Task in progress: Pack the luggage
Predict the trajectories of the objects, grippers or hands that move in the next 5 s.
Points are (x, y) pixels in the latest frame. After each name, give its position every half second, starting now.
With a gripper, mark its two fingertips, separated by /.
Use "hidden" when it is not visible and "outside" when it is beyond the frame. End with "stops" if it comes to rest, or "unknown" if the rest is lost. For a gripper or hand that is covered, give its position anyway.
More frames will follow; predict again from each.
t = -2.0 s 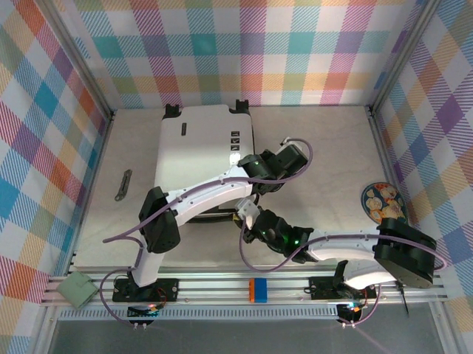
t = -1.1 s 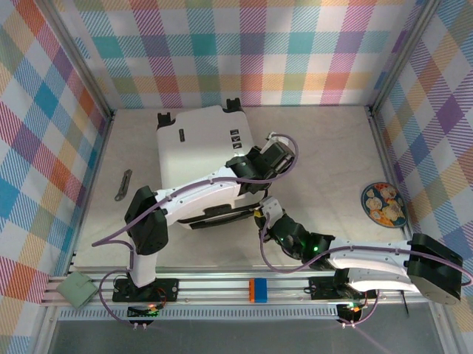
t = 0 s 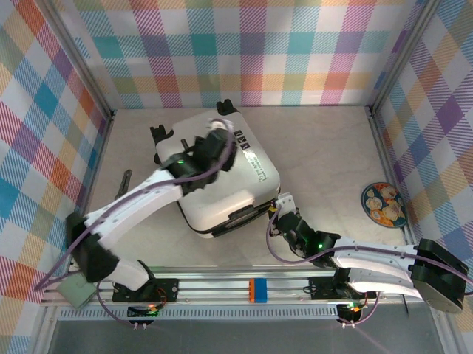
white hard-shell suitcase: (219, 172) (224, 171) (226, 172) (226, 169) (231, 156) (232, 153) (232, 153) (232, 154) (233, 156) (234, 159) (237, 163)
left gripper: (228, 166)/(226, 153) (189, 175)/(186, 162) (187, 173)/(183, 160) (190, 155)/(186, 142) (204, 123)/(201, 110) (259, 139)/(254, 126) (308, 162)/(300, 151) (294, 168)/(289, 156) (287, 170)/(283, 157) (285, 169)/(280, 155) (285, 164)/(280, 150)
right gripper: (271, 206)/(274, 204) (279, 202)/(282, 200) (282, 201)/(285, 199) (279, 202)/(282, 200) (267, 205)/(270, 203) (259, 206)/(262, 204) (254, 207)/(257, 204) (255, 208)/(258, 205) (260, 209)/(263, 206) (268, 210)/(271, 208) (282, 207)/(285, 205)

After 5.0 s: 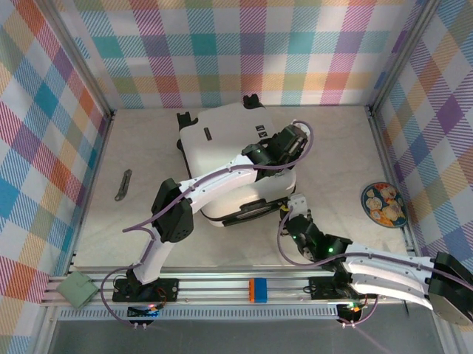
white hard-shell suitcase: (237, 163) (238, 164) (238, 164) (232, 169) (228, 169) (226, 170) (222, 169) (220, 171) (214, 173) stops
left gripper: (285, 164)/(280, 150) (285, 164)/(280, 150) (290, 167)/(285, 153) (286, 178)/(282, 164) (282, 174)/(276, 161) (279, 170)/(274, 156) (276, 170)/(271, 157) (273, 171)/(268, 158) (275, 181)/(268, 169) stops
right gripper: (282, 207)/(285, 205) (283, 208)/(286, 206) (282, 209)/(285, 207) (278, 213)/(281, 211) (279, 210)/(282, 208) (273, 214)/(276, 212) (274, 207)/(277, 205) (279, 207)/(282, 205) (275, 211)/(278, 209) (275, 212)/(278, 210) (280, 211)/(283, 208)

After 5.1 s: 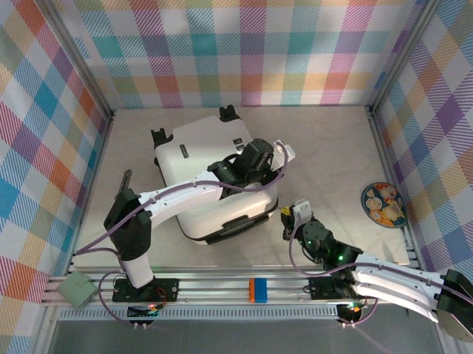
white hard-shell suitcase: (216, 177) (219, 177) (218, 176) (217, 173) (215, 162) (213, 156) (212, 156) (210, 158) (208, 159) (204, 160) (195, 159)
left gripper: (272, 182)/(265, 170) (227, 174)/(223, 160) (190, 177)/(187, 162) (183, 170)/(180, 155) (190, 140)/(187, 127) (233, 138)/(234, 124) (276, 170)/(273, 157) (271, 187)/(269, 174) (255, 198)/(257, 186) (251, 200)/(253, 187) (242, 197)/(245, 184)
right gripper: (282, 210)/(285, 208) (285, 205)/(288, 203) (284, 203)/(287, 201) (279, 205)/(282, 203) (261, 208)/(264, 206) (248, 211)/(251, 209) (247, 212)/(250, 210) (247, 214)/(250, 212) (248, 216)/(251, 214) (251, 212)/(254, 210) (248, 203)/(251, 201)

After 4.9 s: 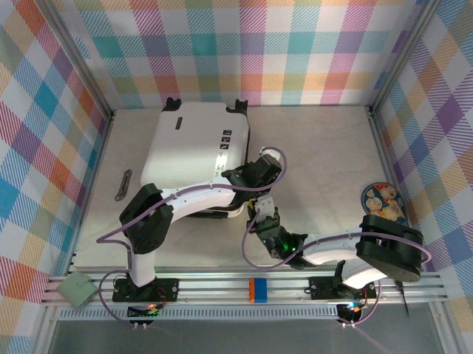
white hard-shell suitcase: (196, 159) (195, 158) (196, 158) (196, 158) (196, 158) (216, 149) (254, 146) stops
left gripper: (243, 197)/(245, 184) (247, 180)/(251, 166) (231, 166)/(235, 150) (200, 160)/(199, 145) (168, 155)/(164, 140) (194, 146)/(191, 132) (229, 150)/(228, 136) (229, 155)/(228, 140) (215, 155)/(214, 139) (222, 164)/(220, 150) (229, 161)/(228, 146)
right gripper: (248, 204)/(251, 201) (256, 199)/(260, 196) (255, 191)/(259, 185) (245, 182)/(247, 172) (236, 173)/(236, 159) (245, 159)/(246, 146) (281, 150)/(283, 137) (284, 144)/(285, 131) (286, 146)/(286, 133) (286, 156)/(287, 142) (287, 154)/(288, 141)

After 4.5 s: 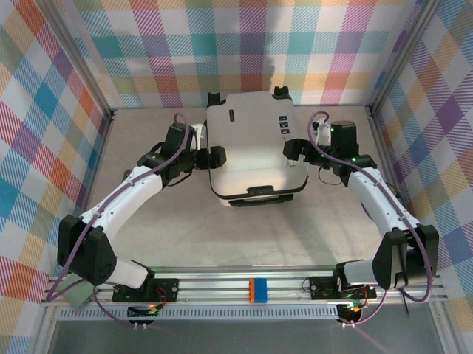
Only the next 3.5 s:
left gripper: (222, 164)/(220, 150) (229, 161)/(228, 146) (236, 158)/(235, 143) (193, 167)/(189, 149) (168, 176)/(162, 159) (169, 185)/(166, 172) (177, 187)/(174, 175) (177, 187)/(174, 175)
right gripper: (286, 156)/(287, 142) (287, 154)/(288, 141) (287, 153)/(289, 139) (306, 166)/(309, 151) (320, 176)/(323, 161) (321, 182)/(324, 168) (314, 187)/(315, 174) (307, 192)/(309, 179)

